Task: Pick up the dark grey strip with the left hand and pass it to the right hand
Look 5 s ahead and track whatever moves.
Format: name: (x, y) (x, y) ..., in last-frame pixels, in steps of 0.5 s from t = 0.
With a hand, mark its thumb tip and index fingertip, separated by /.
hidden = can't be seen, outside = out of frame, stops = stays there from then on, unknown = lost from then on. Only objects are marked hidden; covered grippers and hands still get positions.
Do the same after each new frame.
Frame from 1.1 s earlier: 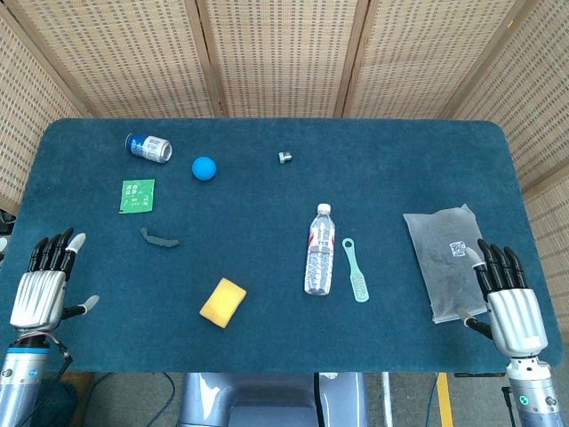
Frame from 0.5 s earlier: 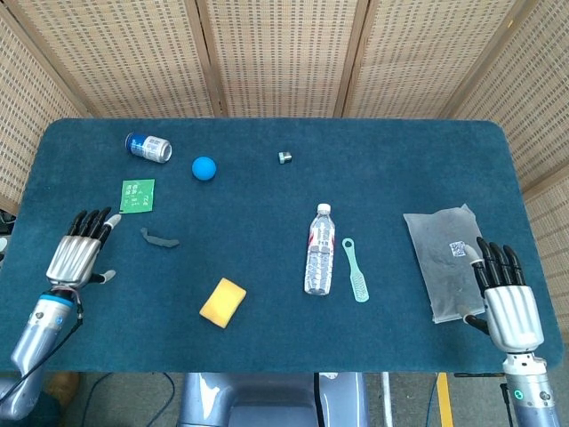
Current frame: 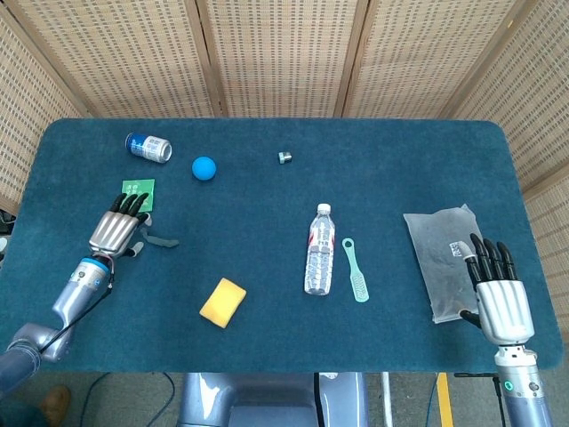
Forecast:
dark grey strip: (159, 240) (159, 240) (161, 241) (162, 241) (171, 235) (198, 231) (262, 245) (302, 252) (317, 254) (316, 249) (315, 246)
left robot hand: (142, 244)/(149, 222) (145, 243)/(151, 225) (149, 241)/(154, 226) (149, 241)/(152, 231) (158, 238)/(160, 230) (187, 237)/(190, 229) (251, 251)/(255, 242) (290, 257)/(293, 249) (303, 258)/(306, 249) (304, 254)/(306, 246) (301, 251)/(305, 243)
right robot hand: (456, 304)/(460, 243) (456, 302)/(461, 242) (456, 302)/(461, 241) (457, 302)/(461, 241) (452, 302)/(454, 240) (432, 294)/(426, 233) (381, 270)/(366, 217) (340, 264)/(325, 226) (320, 260)/(304, 231) (322, 254)/(308, 233) (323, 251)/(312, 232)

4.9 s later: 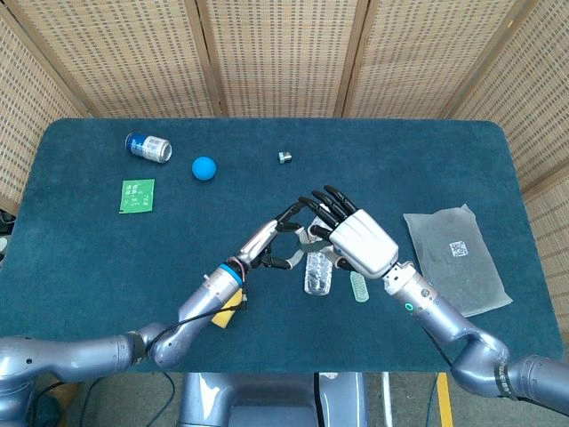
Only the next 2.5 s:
dark grey strip: (316, 246) (315, 246) (316, 247) (316, 248) (316, 245) (333, 243)
left robot hand: (301, 251)/(305, 243) (300, 251)/(304, 242) (302, 253)/(305, 244) (303, 254)/(306, 245) (298, 247)/(302, 240) (265, 224)/(269, 220)
right robot hand: (324, 250)/(312, 232) (322, 254)/(309, 232) (322, 253)/(309, 234) (323, 252)/(311, 235) (326, 250)/(315, 236) (342, 247)/(330, 236)

